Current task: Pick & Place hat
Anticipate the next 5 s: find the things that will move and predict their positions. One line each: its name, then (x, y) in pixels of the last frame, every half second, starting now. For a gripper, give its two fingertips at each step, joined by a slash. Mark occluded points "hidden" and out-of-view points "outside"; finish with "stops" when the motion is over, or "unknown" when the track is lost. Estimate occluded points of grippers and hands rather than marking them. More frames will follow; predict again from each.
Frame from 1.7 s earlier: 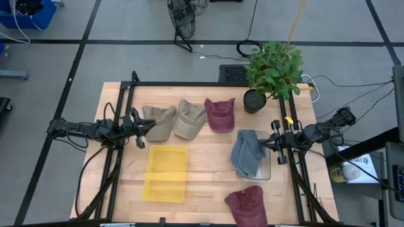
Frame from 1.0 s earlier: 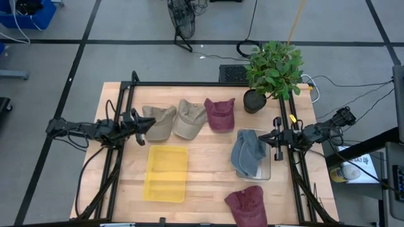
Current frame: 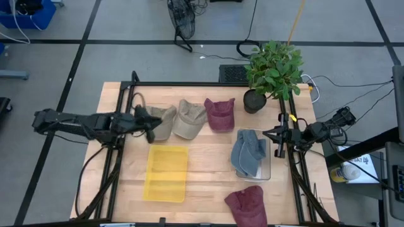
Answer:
khaki cap: (158, 122) (158, 122) (158, 122) (158, 122) (158, 122) (155, 120) (154, 115) (160, 123) (164, 137) (167, 154) (168, 163)
robot's left gripper: (163, 118)/(164, 120) (160, 107)/(163, 113) (156, 109)/(160, 120) (156, 111)/(160, 121) (160, 113)/(164, 123) (160, 116)/(162, 122) (157, 115)/(157, 115) (166, 121)/(166, 122) (168, 138)/(168, 138) (170, 159)/(170, 159) (173, 168)/(173, 169)

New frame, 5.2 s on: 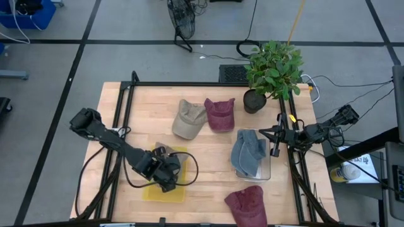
robot's left gripper: (173, 169)/(174, 169) (172, 170)/(173, 172) (169, 167)/(172, 176) (169, 153)/(171, 163) (164, 123)/(165, 124) (162, 134)/(162, 134) (162, 134)/(162, 135) (175, 120)/(175, 120) (198, 116)/(198, 116) (194, 106)/(197, 115) (191, 109)/(195, 122)

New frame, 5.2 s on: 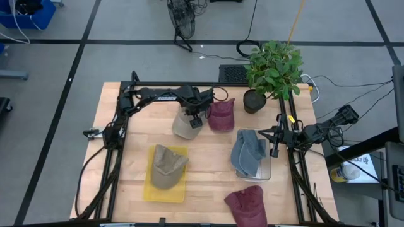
khaki cap: (189, 120) (186, 117) (185, 112) (178, 108) (164, 124) (154, 132) (155, 156) (159, 163) (162, 168) (164, 171) (165, 172)
robot's left gripper: (191, 110)/(194, 122) (190, 116)/(190, 117) (192, 111)/(192, 111) (177, 101)/(177, 102) (164, 125)/(164, 125) (149, 131)/(149, 131) (154, 153)/(154, 153) (160, 164)/(160, 164) (163, 164)/(163, 164) (167, 172)/(168, 173) (164, 174)/(166, 178)

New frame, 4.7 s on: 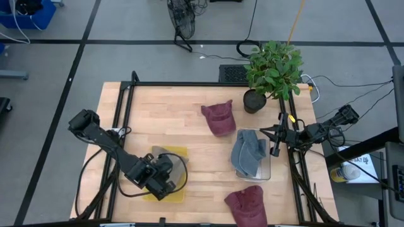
robot's left gripper: (166, 172)/(168, 174) (163, 178)/(164, 184) (158, 172)/(156, 178) (160, 166)/(158, 172) (160, 167)/(159, 173) (162, 169)/(161, 175) (164, 174)/(164, 175) (168, 178)/(168, 178) (168, 176)/(168, 180) (166, 175)/(166, 185) (170, 175)/(170, 180)

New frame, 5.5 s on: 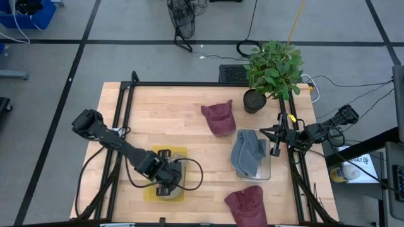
robot's left gripper: (172, 175)/(172, 175) (172, 178)/(172, 178) (172, 174)/(172, 175) (181, 162)/(181, 163) (172, 144)/(172, 145) (175, 123)/(175, 124) (204, 111)/(205, 114) (225, 105)/(227, 114) (219, 107)/(222, 115) (218, 109)/(220, 117) (217, 112)/(218, 120)

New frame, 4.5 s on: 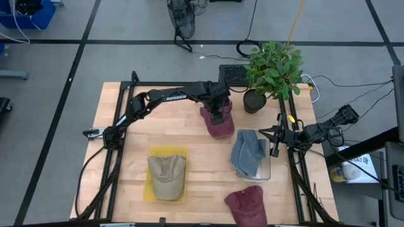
maroon cap: (218, 120) (218, 120) (218, 120) (218, 117) (214, 113) (194, 128) (174, 160) (166, 176) stops
robot's left gripper: (218, 109)/(220, 117) (217, 112)/(218, 120) (220, 114)/(220, 123) (219, 114)/(220, 121) (217, 114)/(217, 115) (193, 126)/(192, 126) (172, 165)/(172, 165) (162, 181)/(162, 181) (163, 182)/(163, 182) (164, 184)/(164, 184) (161, 182)/(161, 183)

